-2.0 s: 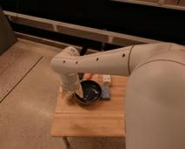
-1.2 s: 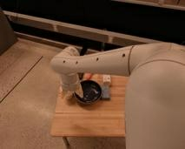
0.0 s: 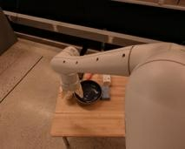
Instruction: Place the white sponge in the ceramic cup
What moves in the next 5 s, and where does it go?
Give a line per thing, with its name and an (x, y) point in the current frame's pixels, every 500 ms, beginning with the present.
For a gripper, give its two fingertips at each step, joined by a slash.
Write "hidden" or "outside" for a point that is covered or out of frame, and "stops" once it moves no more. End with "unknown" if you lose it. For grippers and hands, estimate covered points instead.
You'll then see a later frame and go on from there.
robot's right gripper: (64, 98)/(82, 96) (64, 98)/(82, 96) (64, 98)/(82, 96) (62, 92)/(80, 88) (61, 87)/(78, 81) (76, 80)/(93, 77) (88, 73)/(104, 76) (86, 69)/(101, 74) (93, 72)/(108, 76) (97, 73)/(111, 79) (101, 78)/(114, 85)

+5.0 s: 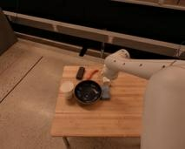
robot's right gripper: (101, 78)/(114, 85) (101, 80)/(115, 83) (101, 83)/(115, 86) (101, 83)/(115, 87) (100, 85)/(114, 88) (100, 86)/(114, 88) (100, 84)/(114, 86) (99, 85)/(113, 87) (98, 85)/(111, 87) (98, 87)/(111, 88) (101, 87)/(107, 87)

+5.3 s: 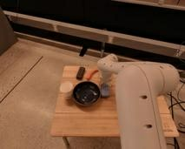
blue-gray sponge: (105, 90) (100, 76) (94, 62) (88, 64) (82, 67) (75, 68) (66, 68) (58, 69) (62, 67) (72, 67) (65, 72)
robot's right gripper: (103, 83)/(107, 84) (101, 66)/(106, 67) (92, 53)/(97, 54) (88, 52)/(94, 52) (75, 56)/(81, 55) (67, 60)/(72, 58) (56, 61)/(61, 59) (51, 62)/(56, 60) (56, 60)/(61, 57) (66, 60)/(71, 57) (57, 65)/(62, 63)

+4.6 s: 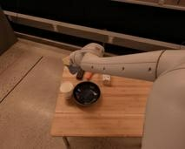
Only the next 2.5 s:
blue-gray sponge: (73, 67) (63, 73) (54, 79) (59, 81) (60, 82) (61, 83)
robot's right gripper: (66, 60)/(71, 57) (54, 67)/(59, 64) (47, 73)/(51, 70) (51, 75)/(56, 72) (52, 76)/(57, 73) (54, 76)/(58, 73)

